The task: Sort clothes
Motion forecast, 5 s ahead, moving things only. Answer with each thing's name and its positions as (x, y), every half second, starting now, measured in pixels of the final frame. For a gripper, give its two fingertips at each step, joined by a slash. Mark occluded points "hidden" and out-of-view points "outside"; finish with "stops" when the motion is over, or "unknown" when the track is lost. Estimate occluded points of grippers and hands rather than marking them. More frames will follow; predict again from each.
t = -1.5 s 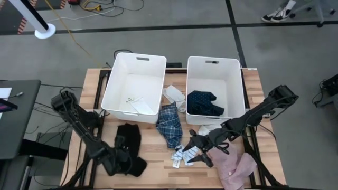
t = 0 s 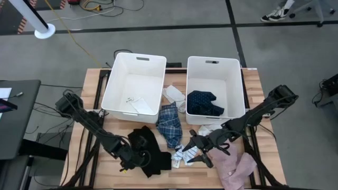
black garment: (149, 151) (153, 150) (156, 149) (159, 149) (158, 153) (156, 157) (162, 155) (163, 154) (161, 151) (163, 150) (175, 137)
robot's left gripper: (148, 149)/(139, 160) (151, 150)/(147, 155) (149, 152)/(148, 154) (150, 148)/(149, 151) (149, 153)/(147, 156) (149, 154)/(148, 157) (154, 153)/(153, 156) (157, 148)/(155, 152) (158, 144)/(156, 150) (151, 137)/(147, 148) (140, 135)/(137, 145)
robot's right gripper: (187, 163)/(182, 152) (186, 162)/(182, 151) (189, 167)/(183, 156) (188, 166)/(183, 153) (184, 161)/(181, 148) (183, 160)/(178, 141) (181, 158)/(176, 139) (158, 157)/(155, 139) (150, 147)/(149, 138) (152, 142)/(152, 138) (166, 128)/(168, 123)

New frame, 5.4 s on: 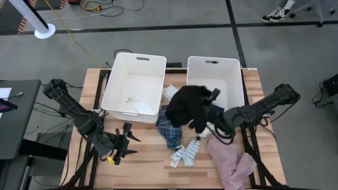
black garment: (189, 107) (201, 86) (207, 80) (212, 83) (214, 88) stops
robot's left gripper: (141, 142)/(138, 152) (143, 148)/(140, 157) stops
robot's right gripper: (186, 96)/(188, 93) (202, 78)/(205, 76) (209, 80)/(211, 79) (212, 83)/(215, 81) (213, 89)/(216, 87) (213, 90)/(219, 87) (213, 88)/(222, 84) (208, 87)/(217, 83) (203, 94)/(209, 88) (204, 120)/(207, 111) (212, 146)/(214, 136)

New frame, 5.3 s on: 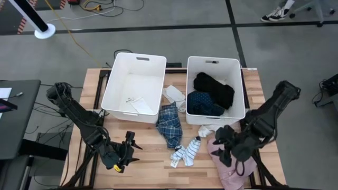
pink shirt: (231, 164) (231, 164) (231, 164) (230, 164) (227, 164) (216, 162) (204, 160) (194, 161) (187, 163) stops
striped socks: (186, 153) (186, 153) (186, 153) (186, 153) (185, 153) (180, 155) (175, 156) (168, 157) (163, 157) stops
robot's left gripper: (143, 150)/(140, 159) (143, 149)/(140, 159) (144, 151)/(142, 160) (146, 151)/(144, 160) (147, 153)/(144, 162) (150, 156)/(147, 165) (164, 160)/(161, 169) (180, 161)/(179, 169) (184, 159)/(182, 167) (183, 160)/(183, 162) (183, 162)/(183, 163)
robot's right gripper: (211, 155)/(213, 145) (210, 165)/(213, 155) (225, 167)/(230, 159) (222, 168)/(228, 161) (219, 166)/(224, 160) (208, 164)/(208, 164) (193, 162)/(193, 162) (186, 166)/(186, 166) (180, 170)/(180, 170) (177, 171)/(177, 171) (178, 177)/(179, 174)

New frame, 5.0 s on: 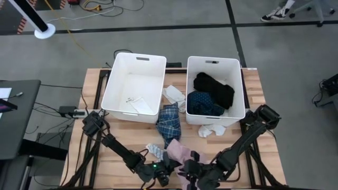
pink shirt: (186, 164) (187, 160) (189, 149) (193, 125) (199, 113) (199, 111) (213, 100) (216, 95) (216, 93) (215, 93) (212, 95)
robot's left gripper: (183, 162)/(183, 163) (182, 158)/(182, 159) (179, 140)/(179, 141) (179, 115)/(180, 116) (186, 103)/(186, 105) (188, 98)/(188, 99) (200, 89)/(200, 90) (206, 82)/(206, 83) (204, 83)/(203, 86) (203, 84)/(203, 87) (203, 83)/(202, 90)
robot's right gripper: (178, 176)/(178, 174) (188, 184)/(187, 174) (207, 188)/(202, 175) outside/(202, 179) outside/(192, 184) outside/(182, 181) (176, 185)/(176, 174) (177, 187)/(177, 176) (179, 188)/(178, 177) (196, 165)/(197, 153) (204, 135)/(208, 124)

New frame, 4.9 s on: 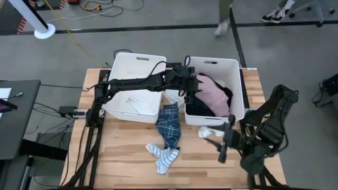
robot's left gripper: (203, 83)/(202, 90) (201, 79)/(200, 88) (180, 95)/(177, 104) (160, 117)/(155, 126) (150, 132)/(145, 141) (145, 138)/(141, 147) (142, 138)/(138, 147) (141, 141)/(137, 150) stops
robot's right gripper: (204, 139)/(207, 127) (207, 118)/(213, 110) (208, 99)/(215, 93) (202, 97)/(208, 90) (200, 90)/(205, 85) (200, 96)/(205, 92) (201, 91)/(206, 87) (204, 92)/(207, 87) (203, 126)/(200, 117) (204, 149)/(201, 139) (209, 147)/(206, 138)

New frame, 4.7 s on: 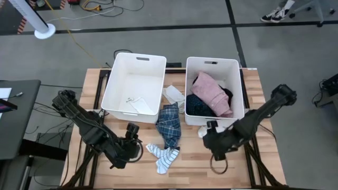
white socks: (212, 130) (212, 131) (208, 134) (203, 137) (197, 141) (191, 145) (185, 149) (183, 148) (180, 145) (177, 142) (177, 142)
robot's left gripper: (142, 142)/(139, 150) (142, 141)/(139, 149) (142, 141)/(140, 149) (140, 144)/(137, 151) (147, 139)/(146, 147) (164, 145)/(164, 153) (167, 146)/(167, 155) (173, 143)/(172, 153) (176, 138)/(174, 152) (178, 135)/(176, 146) (176, 145)/(176, 146)
robot's right gripper: (206, 148)/(204, 139) (210, 142)/(207, 134) (207, 137)/(205, 130) (209, 134)/(208, 132) (199, 141)/(199, 141) (193, 150)/(193, 150) (190, 151)/(190, 151) (187, 150)/(187, 150) (184, 146)/(184, 146) (181, 143)/(181, 143) (183, 142)/(182, 140)

